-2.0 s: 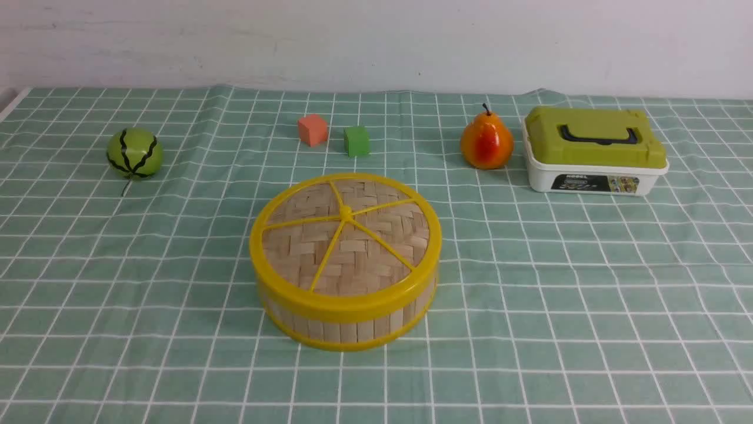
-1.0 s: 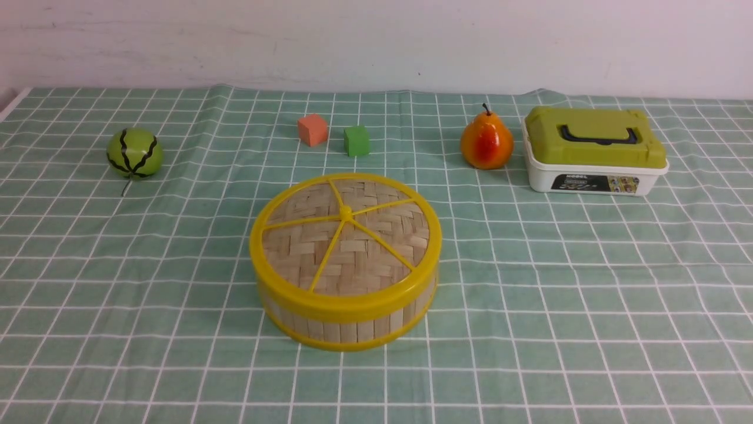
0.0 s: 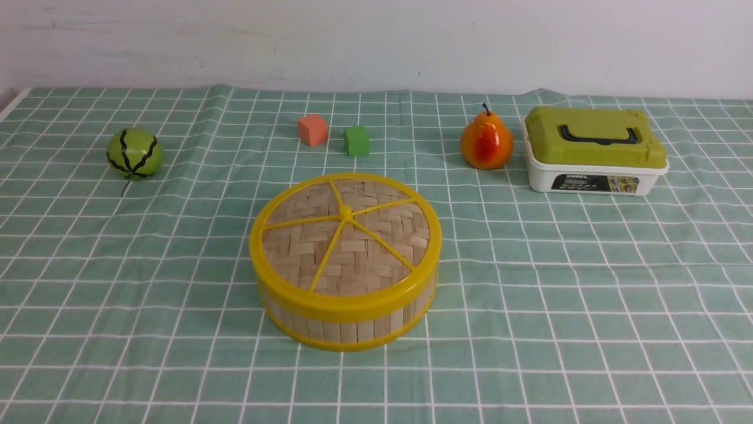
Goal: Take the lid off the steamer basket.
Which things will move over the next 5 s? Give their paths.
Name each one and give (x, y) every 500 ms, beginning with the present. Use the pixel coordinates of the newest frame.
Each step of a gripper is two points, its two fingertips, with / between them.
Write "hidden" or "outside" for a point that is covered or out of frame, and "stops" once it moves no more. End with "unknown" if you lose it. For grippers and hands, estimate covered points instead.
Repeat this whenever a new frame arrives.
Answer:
yellow-rimmed woven steamer lid: (346, 244) (346, 244) (346, 244) (346, 244) (346, 244) (346, 244) (346, 244) (346, 244) (345, 243) (312, 237) (155, 212)
robot's left gripper: outside outside outside/(36, 405) outside (168, 286)/(168, 286) (318, 224)/(318, 224) (349, 199)/(361, 201) (322, 213)/(353, 222) (332, 215)/(350, 220) (331, 190)/(342, 193) (168, 45)/(183, 46)

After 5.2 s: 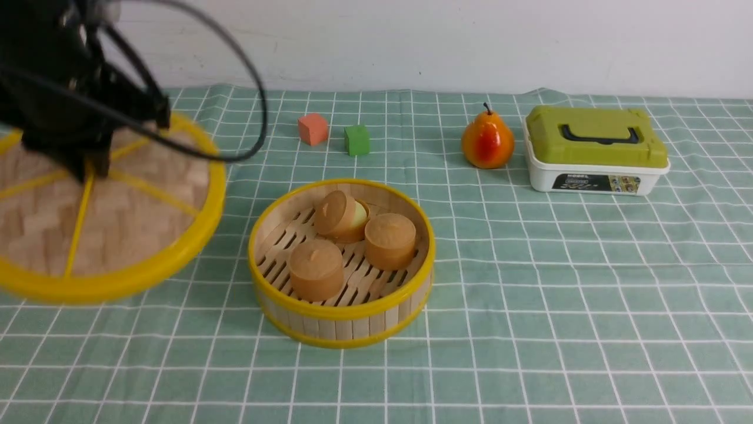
yellow-rimmed woven steamer lid: (92, 203) (136, 315) (164, 315) stops
robot's left gripper: (82, 168)/(97, 169) (136, 288)/(149, 286) (158, 288)/(176, 283) (122, 235)/(145, 231) (101, 285)/(101, 285) (63, 408)/(63, 408) (70, 421)/(70, 421) outside outside outside outside

